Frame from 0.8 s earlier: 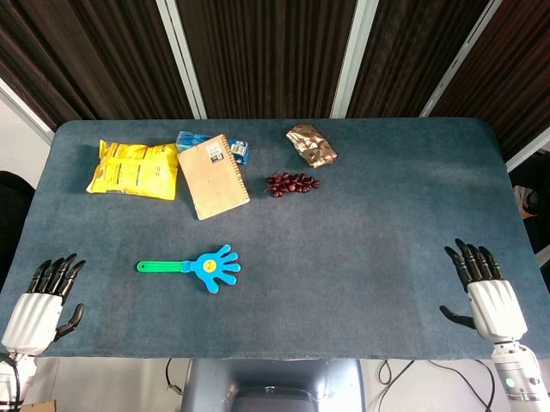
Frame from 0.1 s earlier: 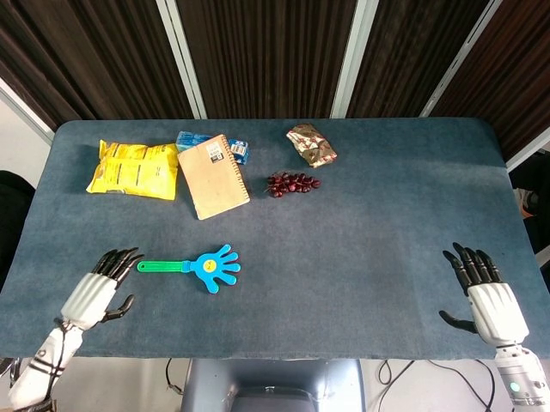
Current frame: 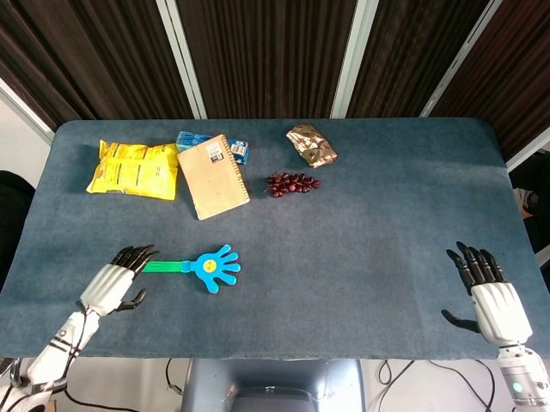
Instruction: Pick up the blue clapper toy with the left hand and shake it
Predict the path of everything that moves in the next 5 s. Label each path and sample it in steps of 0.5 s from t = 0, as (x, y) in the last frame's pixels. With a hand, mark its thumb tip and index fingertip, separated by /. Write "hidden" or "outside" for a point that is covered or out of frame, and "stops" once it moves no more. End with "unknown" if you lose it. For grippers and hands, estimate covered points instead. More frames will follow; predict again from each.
blue hand-shaped clapper toy: (199, 268) (199, 268) (199, 268) (200, 267) (201, 265) (202, 261) (202, 254) (179, 235) (206, 273) (198, 255) (171, 230)
left hand: (145, 290)/(158, 252) (169, 279)/(181, 254) (180, 276)/(191, 256) (186, 273)/(194, 256) (189, 271)/(195, 256) (190, 270)/(195, 255) (189, 268)/(193, 249) (172, 254)/(170, 231) (190, 282)/(198, 263) (181, 270)/(187, 249) (164, 260)/(165, 231)

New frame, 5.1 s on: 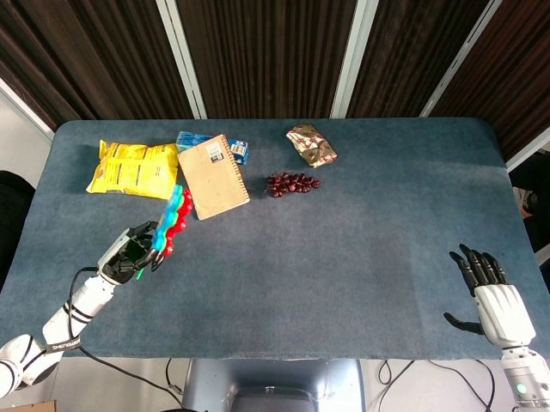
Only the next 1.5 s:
blue hand-shaped clapper toy: (168, 227) (196, 259) (198, 265) (195, 266)
left hand: (162, 258)/(162, 229) (181, 272)/(187, 252) (183, 274)/(192, 255) (175, 275)/(183, 237)

